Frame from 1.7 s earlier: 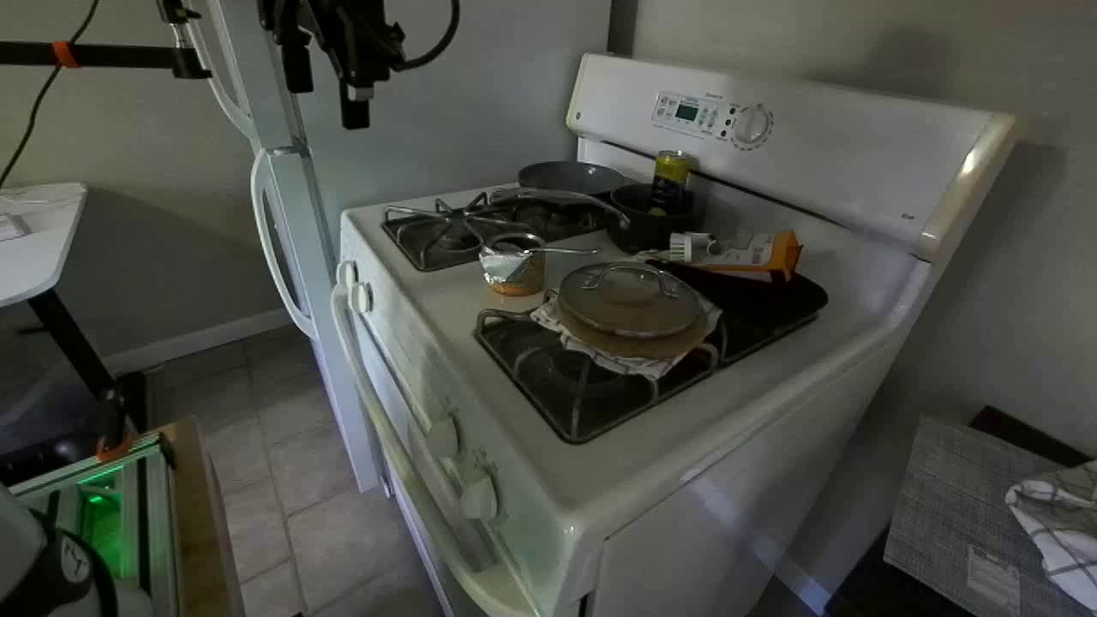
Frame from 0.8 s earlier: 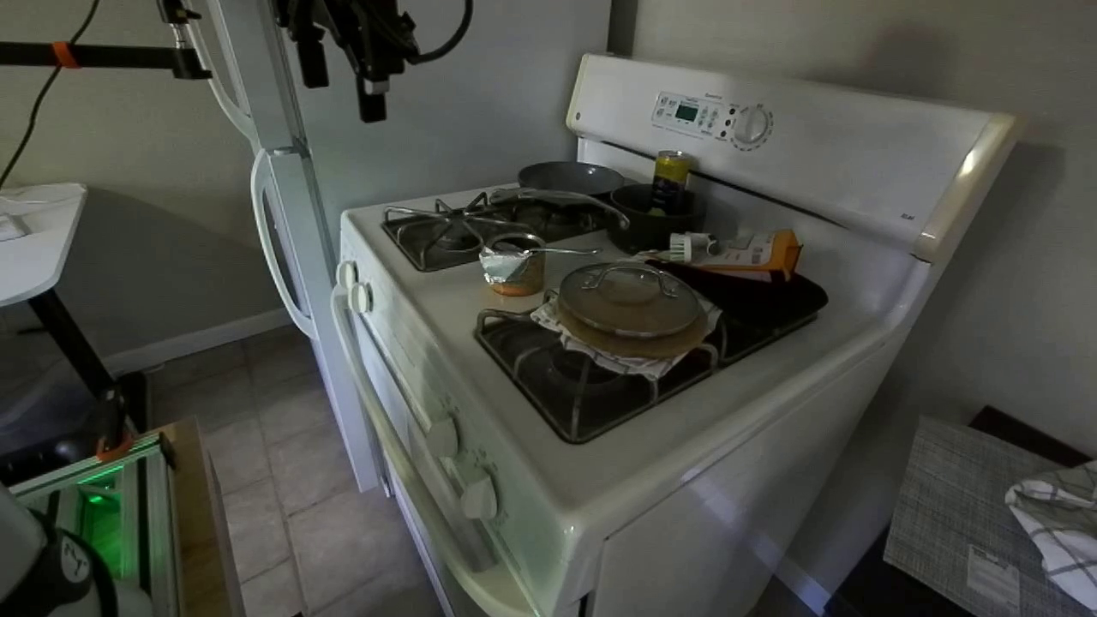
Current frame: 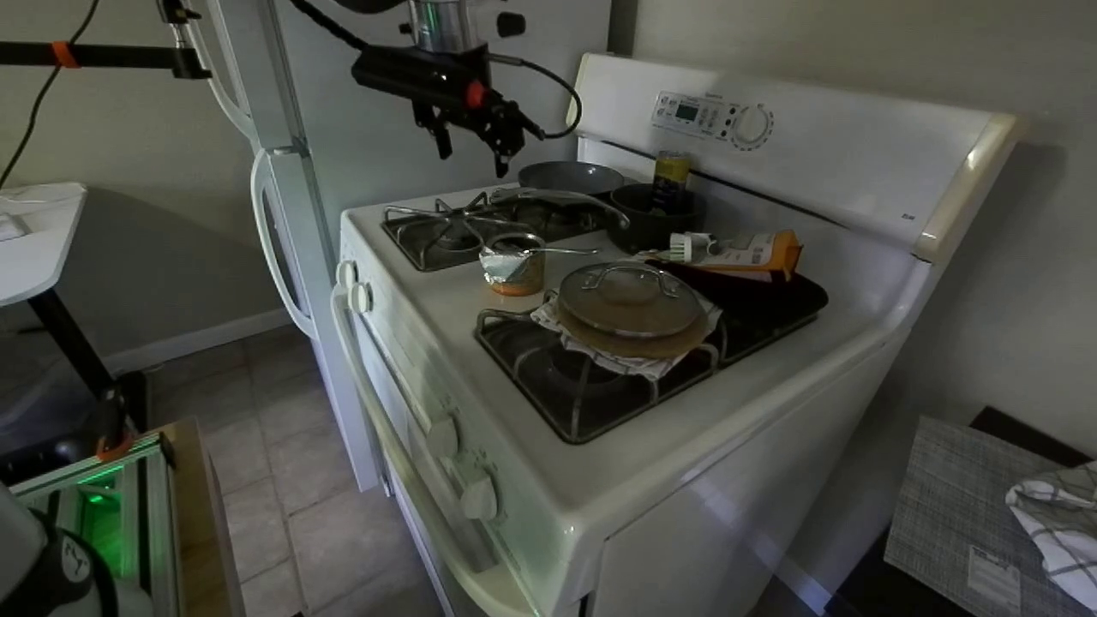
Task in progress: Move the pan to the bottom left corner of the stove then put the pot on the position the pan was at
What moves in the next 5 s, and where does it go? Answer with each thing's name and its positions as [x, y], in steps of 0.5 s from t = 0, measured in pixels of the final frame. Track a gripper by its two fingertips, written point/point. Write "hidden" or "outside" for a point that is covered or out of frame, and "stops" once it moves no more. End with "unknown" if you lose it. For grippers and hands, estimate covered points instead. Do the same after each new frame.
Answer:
gray frying pan: [567, 183] [567, 183] [567, 183] [567, 183] [567, 183] [567, 183] [567, 183] [567, 183] [560, 180] [553, 178] [539, 158]
gripper: [501, 173]/[449, 157] [523, 156]/[473, 144] [543, 180]/[496, 169] [544, 197]/[499, 185] [556, 199]/[511, 189] [524, 214]/[481, 198] [535, 216]/[502, 204] [521, 223]/[513, 220] [520, 209]/[516, 207] [522, 194]/[518, 193] [520, 169]/[515, 167]

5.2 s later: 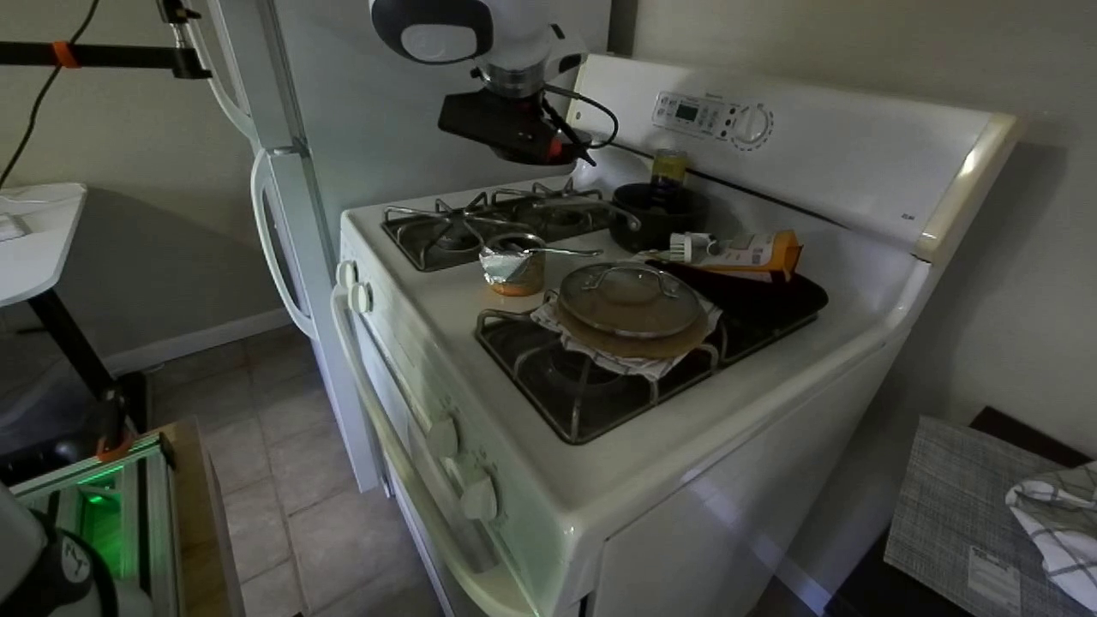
gray frying pan: [531, 144] [475, 138] [453, 138] [435, 162] [432, 187] [432, 196] [441, 199] stops
gripper: [516, 155]/[511, 154] [470, 149]/[464, 146] [448, 147]/[441, 145] [448, 173]/[441, 172] [459, 191]/[453, 192] [463, 203]/[457, 203] [472, 212]/[466, 212] [484, 225]/[479, 225] [498, 225]/[477, 228] [520, 187]/[468, 194] [554, 130]/[493, 130]

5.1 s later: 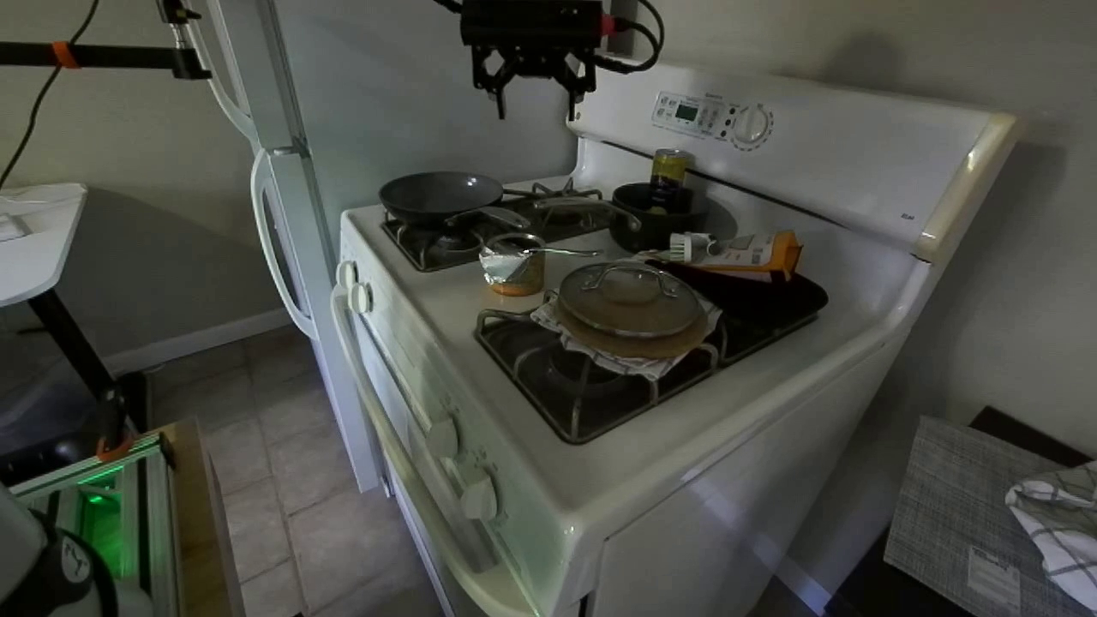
gripper: [569, 118]/[506, 118] [600, 117]/[534, 114] [615, 142]/[560, 133] [589, 182]/[551, 162] [594, 191]/[557, 170] [602, 215]/[568, 192] [596, 226]/[565, 203] [601, 234]/[583, 221] [594, 224]/[591, 222] stops

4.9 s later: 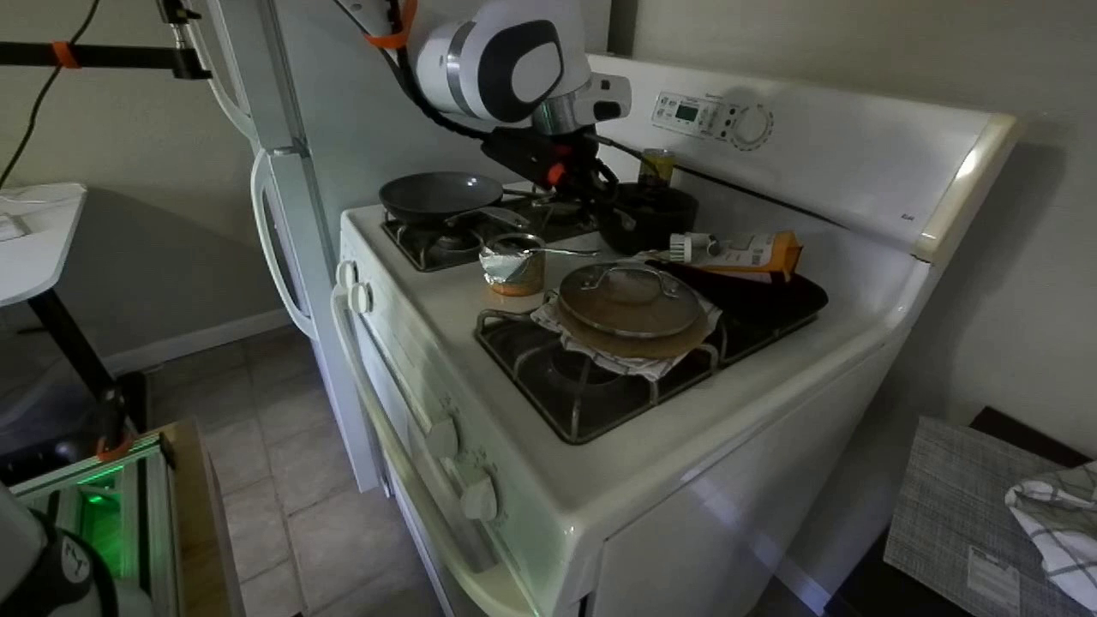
black pot: [641, 218] [638, 219] [632, 217] [627, 213] [617, 204] [607, 196] [596, 186] [582, 169] [568, 165] [560, 169] [560, 171]
yellow spray can: [655, 182] [647, 181] [635, 177] [624, 173] hidden hidden hidden hidden hidden hidden hidden
gripper: [590, 224]/[587, 222] [603, 225]/[599, 223] [599, 214]/[595, 212] [604, 212]/[599, 211] [614, 206]/[610, 204] [605, 202]/[600, 201] [577, 182]/[572, 181] [569, 162]/[564, 161] [563, 159]/[558, 158] [556, 169]/[551, 168] [556, 169]/[552, 168]

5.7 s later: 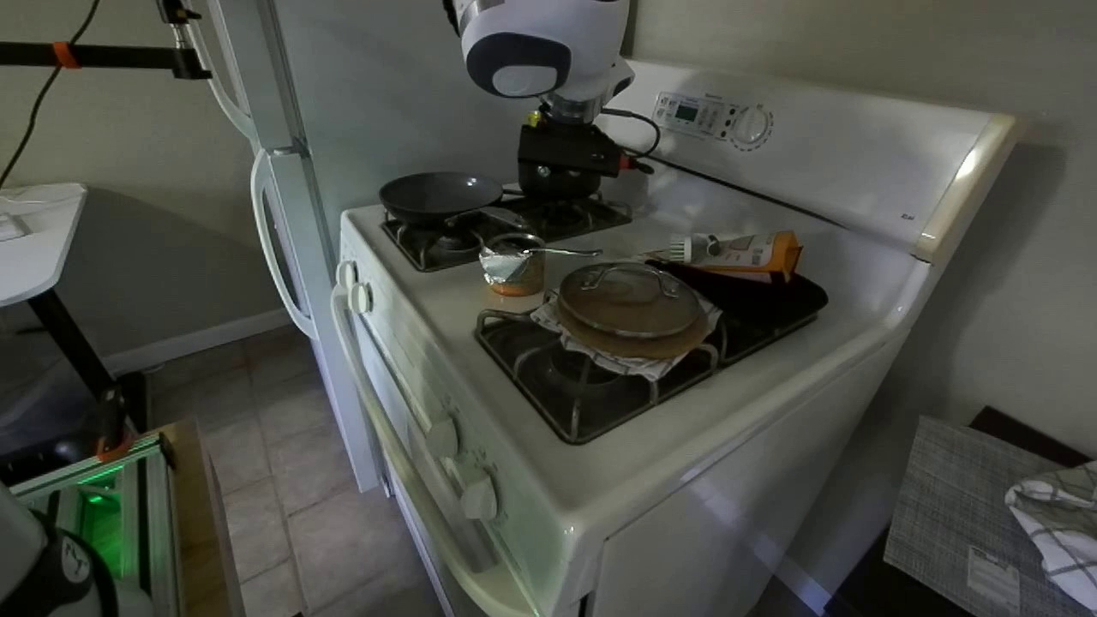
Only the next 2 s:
gripper: [558, 173]/[553, 173] [566, 184]/[559, 183] [595, 178]/[559, 175] [622, 133]/[568, 129] [645, 119]/[585, 115]

